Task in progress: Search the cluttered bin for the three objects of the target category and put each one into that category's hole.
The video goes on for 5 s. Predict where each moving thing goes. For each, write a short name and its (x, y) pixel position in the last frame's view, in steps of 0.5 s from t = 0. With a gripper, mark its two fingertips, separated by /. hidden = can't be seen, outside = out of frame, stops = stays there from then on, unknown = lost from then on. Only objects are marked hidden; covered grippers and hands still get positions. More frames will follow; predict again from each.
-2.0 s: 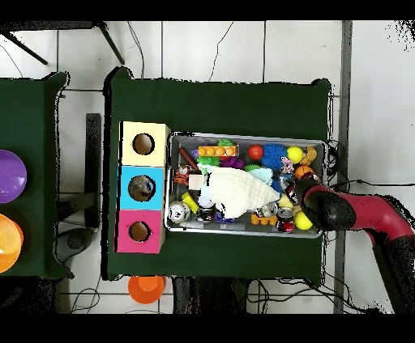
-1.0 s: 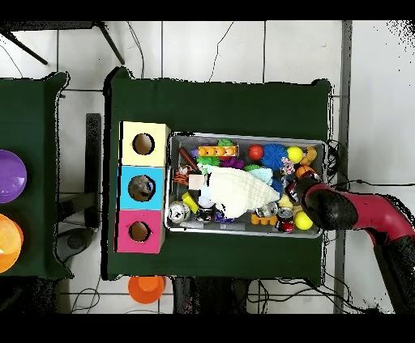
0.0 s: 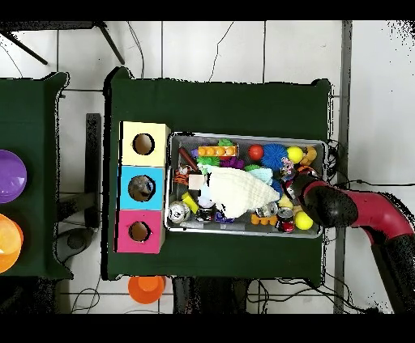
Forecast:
multicoloured crumpled wrapper: (287, 166) (288, 167) (289, 169) (292, 171) (294, 172) stops

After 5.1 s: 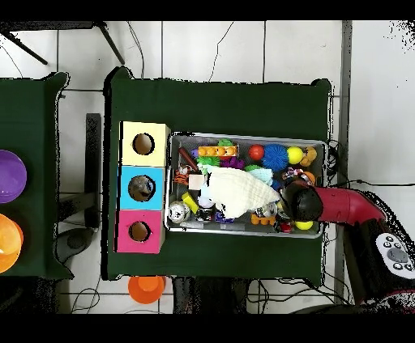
small orange basketball: (307, 179) (307, 181) (307, 181) (308, 182) (310, 183) (307, 186) stops
multicoloured crumpled wrapper: (294, 175) (292, 178) (292, 177) (294, 178) (295, 179) (292, 186) (290, 192) stops
gripper: (287, 184)/(297, 177) (287, 188)/(297, 181) (286, 184)/(296, 178) (287, 185)/(298, 180) (292, 185)/(303, 181) (289, 193)/(300, 189) (285, 198)/(297, 195) (286, 199)/(297, 195) (295, 203)/(307, 200) (304, 204)/(317, 201) (306, 208)/(318, 206)

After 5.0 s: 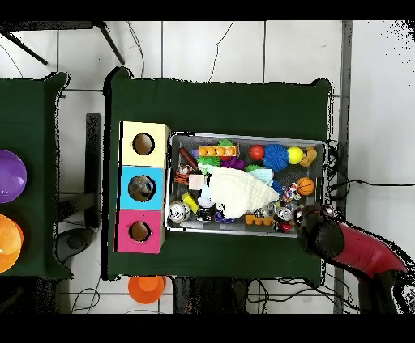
gripper: (306, 208)/(318, 206) (300, 207)/(312, 205) (295, 206)/(307, 204) (292, 205)/(304, 203) (289, 204)/(301, 201) (288, 205)/(300, 202) (284, 204)/(296, 202) (280, 204)/(292, 202) (280, 202)/(291, 199) (282, 203)/(293, 199) (287, 206)/(298, 202)

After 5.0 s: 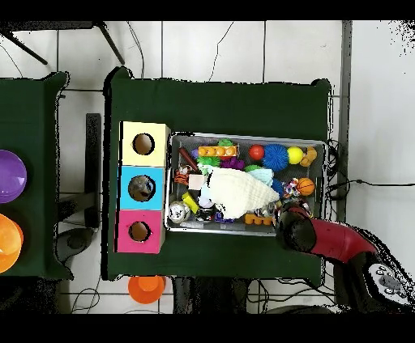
crushed clear plastic bottle: (296, 205) (298, 205) (300, 204) (302, 204) (301, 203) (298, 199) (294, 197) (296, 198) stops
small orange basketball: (305, 187) (306, 186) (306, 186) (306, 185) (306, 184) (305, 180) (305, 177) stops
multicoloured crumpled wrapper: (290, 188) (291, 187) (291, 187) (291, 187) (291, 186) (290, 183) (290, 180) (288, 177) stops
gripper: (287, 207)/(299, 203) (296, 210)/(308, 206) (299, 210)/(311, 206) (303, 208)/(315, 205) (301, 208)/(313, 204) (296, 204)/(307, 200) (288, 191)/(299, 186) (292, 188)/(292, 188) (288, 196)/(288, 196) (284, 200)/(294, 194) (286, 202)/(295, 195)

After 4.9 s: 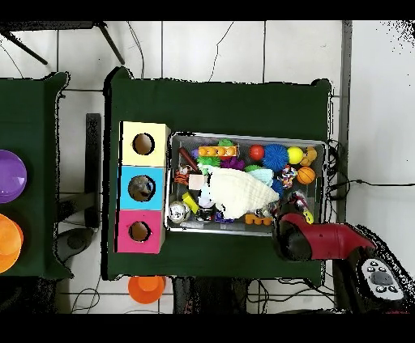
crushed clear plastic bottle: (297, 199) (297, 199) (297, 199) (297, 199) (297, 199) (297, 197) (295, 195) (294, 194) (296, 193) (306, 195) (312, 199)
gripper: (286, 201)/(295, 195) (289, 206)/(298, 200) (294, 208)/(303, 201) (294, 208)/(303, 201) (298, 208)/(308, 202) (297, 205)/(306, 199) (294, 202)/(302, 196) (296, 200)/(299, 197) (298, 199)/(301, 196) (313, 201)/(317, 199) (315, 206)/(319, 204)

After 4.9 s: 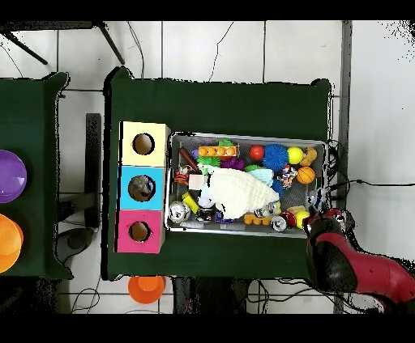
crushed clear plastic bottle: (316, 199) (296, 200) (280, 195) (256, 188) (213, 186) (196, 186) (189, 186) (172, 173) (163, 166) (158, 158) (154, 159)
gripper: (318, 205)/(323, 203) (298, 207)/(302, 206) (278, 202)/(283, 199) (260, 194)/(265, 191) (219, 192)/(224, 189) (203, 194)/(207, 191) (195, 194)/(199, 191) (178, 180)/(183, 177) (171, 172)/(176, 169) (166, 164)/(170, 161) (160, 164)/(164, 162)

